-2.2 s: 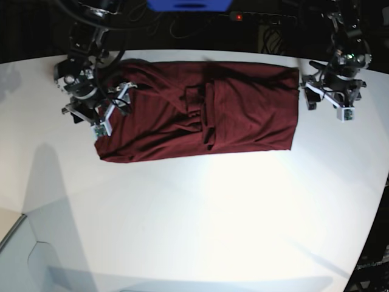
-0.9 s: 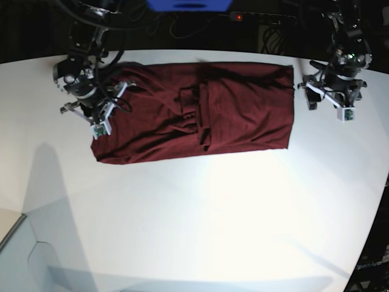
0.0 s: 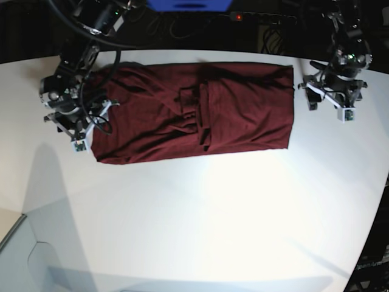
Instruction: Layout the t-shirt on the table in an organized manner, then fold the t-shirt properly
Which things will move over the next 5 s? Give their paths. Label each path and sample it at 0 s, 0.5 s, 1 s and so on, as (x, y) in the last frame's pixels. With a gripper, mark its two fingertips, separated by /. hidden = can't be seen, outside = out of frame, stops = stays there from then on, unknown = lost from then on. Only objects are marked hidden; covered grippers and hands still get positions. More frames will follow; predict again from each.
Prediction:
dark red t-shirt: (194, 112) (194, 112) (194, 112) (187, 115) (201, 114) (218, 111) (226, 110) (234, 108) (244, 108) stops
robot's left gripper: (333, 109)/(310, 110) (333, 110)/(310, 110) (333, 110)/(310, 110) (332, 110)/(310, 110) (334, 114)/(311, 114) (325, 108)/(302, 110) (319, 105)/(297, 106) (313, 108)/(291, 110) (313, 107)/(291, 108) stops
robot's right gripper: (102, 126)/(82, 129) (108, 123)/(89, 126) (101, 124)/(99, 124) (90, 145)/(88, 146) (163, 143)/(161, 144) (243, 125)/(242, 128) (270, 130)/(269, 132) (287, 120)/(286, 122) (306, 118)/(306, 120) (303, 118)/(303, 120) (313, 121)/(310, 139)

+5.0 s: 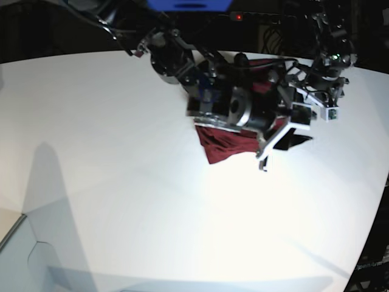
dark red t-shirt: (243, 108) (243, 108) (243, 108) (243, 108) (245, 105) (249, 102) (253, 98) stops
robot's left gripper: (314, 105)/(291, 106) (335, 101)/(313, 104) (339, 96)/(318, 100) (337, 98)/(316, 101) (338, 98)/(316, 102) (343, 97)/(322, 100) (372, 99)/(350, 102) (314, 144)/(288, 139) (293, 134)/(269, 126) (288, 131)/(278, 127) (287, 134)/(285, 134)
robot's right gripper: (313, 121)/(310, 139) (269, 122)/(261, 137) (254, 109)/(247, 123) (250, 103)/(245, 113) (273, 99)/(272, 100) (289, 61)/(288, 63) (286, 65)/(280, 86) (212, 111)/(199, 127) (187, 111)/(172, 125) stops

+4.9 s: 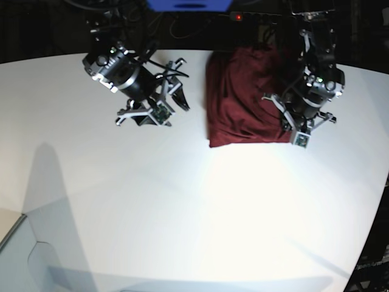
dark red t-shirt: (252, 97) (258, 105) (259, 105) (260, 104) (261, 104) (261, 104) (261, 104) (258, 107) (243, 118) (213, 130) (197, 131)
robot's left gripper: (284, 128)/(283, 128) (302, 158)/(300, 157) (303, 152)/(302, 152) (315, 159)/(297, 157) (337, 138)/(319, 137) (317, 104)/(298, 103) (315, 104)/(289, 104) (305, 111)/(284, 113) (277, 136)/(272, 134) (218, 168)/(215, 163) (193, 169)/(190, 163)
robot's right gripper: (186, 111)/(171, 125) (186, 111)/(171, 125) (182, 111)/(167, 125) (182, 112)/(167, 126) (183, 113)/(168, 126) (183, 112)/(168, 126) (183, 108)/(168, 121) (182, 107)/(168, 120) (148, 117)/(132, 127) (99, 121)/(81, 127) (84, 119)/(67, 124)

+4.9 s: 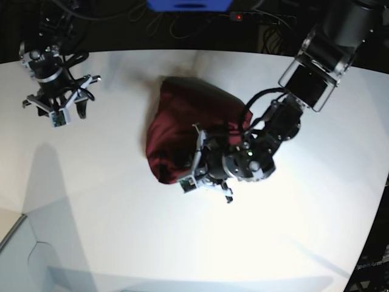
dark red t-shirt: (196, 131) (198, 132) (202, 134) stops
robot's left gripper: (190, 170)/(188, 164) (201, 163)/(199, 157) (209, 179)/(199, 158) (231, 226)/(213, 205) (287, 143)/(286, 143) (270, 126)/(270, 125) (239, 117)/(239, 117) (259, 108)/(259, 108) (314, 114)/(314, 114) (311, 52)/(311, 52) (291, 6)/(291, 6)
robot's right gripper: (83, 119)/(66, 124) (84, 118)/(67, 123) (84, 117)/(67, 122) (85, 117)/(68, 122) (107, 119)/(89, 124) (139, 105)/(129, 109) (170, 90)/(162, 95) (140, 99)/(131, 103) (94, 81)/(94, 81) (70, 39)/(69, 39) outside

